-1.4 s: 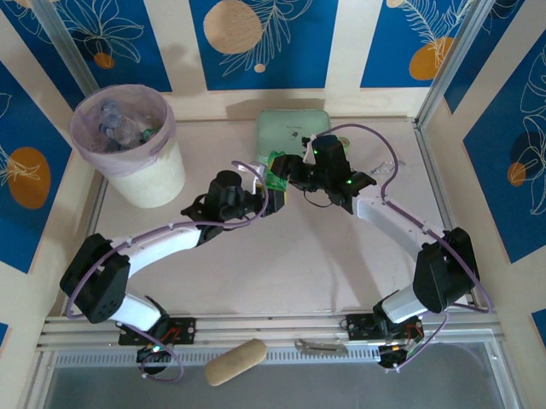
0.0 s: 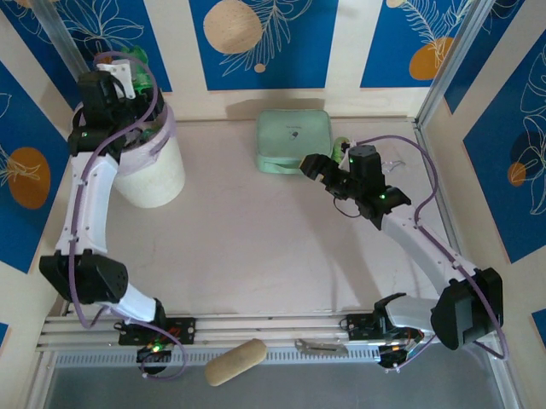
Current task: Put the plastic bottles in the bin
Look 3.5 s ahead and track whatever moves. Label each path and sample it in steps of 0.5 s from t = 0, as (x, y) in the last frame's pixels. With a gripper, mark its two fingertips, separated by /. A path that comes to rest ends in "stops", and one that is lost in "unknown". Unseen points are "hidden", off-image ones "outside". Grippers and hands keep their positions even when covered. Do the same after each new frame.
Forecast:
green plastic bottle: (139, 75) (143, 96) (148, 109) (152, 121) stops
robot's left gripper: (138, 96)/(155, 93) (137, 114)/(154, 111) (125, 116)/(155, 111) (119, 117)/(153, 110) (147, 155)/(177, 152) (189, 192)/(217, 198) (172, 194)/(202, 200) (167, 196)/(196, 201)
robot's right gripper: (305, 164)/(324, 177) (307, 165)/(327, 178) (307, 167)/(327, 180) (308, 167)/(328, 180) (315, 169)/(340, 177) (341, 188)/(370, 189) (341, 193)/(369, 191) (348, 191)/(375, 191)

